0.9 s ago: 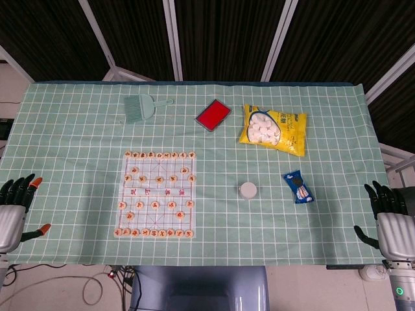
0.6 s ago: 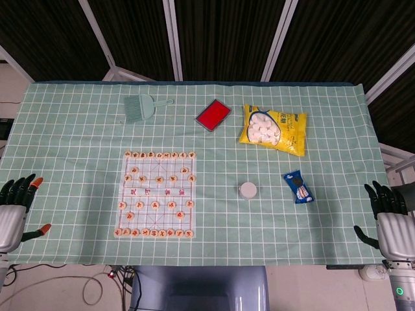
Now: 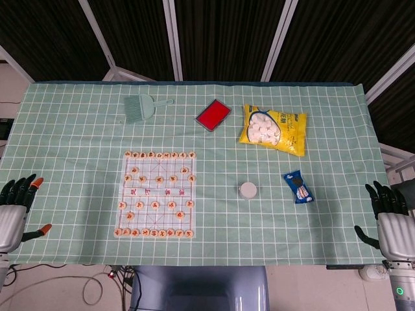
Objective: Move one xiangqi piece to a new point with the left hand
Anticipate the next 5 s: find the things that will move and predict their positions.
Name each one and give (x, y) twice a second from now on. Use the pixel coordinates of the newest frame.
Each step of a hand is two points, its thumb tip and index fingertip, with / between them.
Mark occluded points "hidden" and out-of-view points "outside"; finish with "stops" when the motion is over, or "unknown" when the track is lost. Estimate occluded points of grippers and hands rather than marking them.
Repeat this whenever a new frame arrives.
left robot hand: (51, 225)/(43, 178) (54, 226)/(49, 179) (82, 217)/(93, 174) (108, 225)/(121, 203) (115, 223)/(127, 208) (121, 221)/(131, 210) (126, 221)/(134, 211) (128, 221)/(135, 212) stops

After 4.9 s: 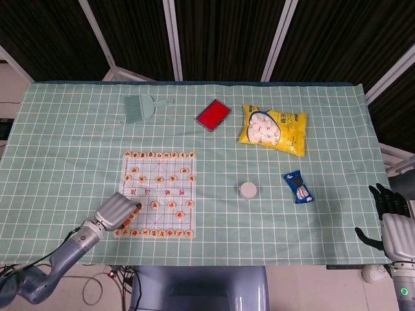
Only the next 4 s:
round wooden xiangqi cannon piece: (131, 216) (139, 213) (147, 213) (152, 213) stops
left robot hand: (129, 220)/(136, 212) (137, 218)/(144, 209) (146, 218)/(152, 209) (150, 218)/(156, 210) (150, 218)/(157, 210) (150, 218)/(156, 209) (151, 216)/(156, 206) (141, 214)/(146, 198) (100, 217)/(107, 176)

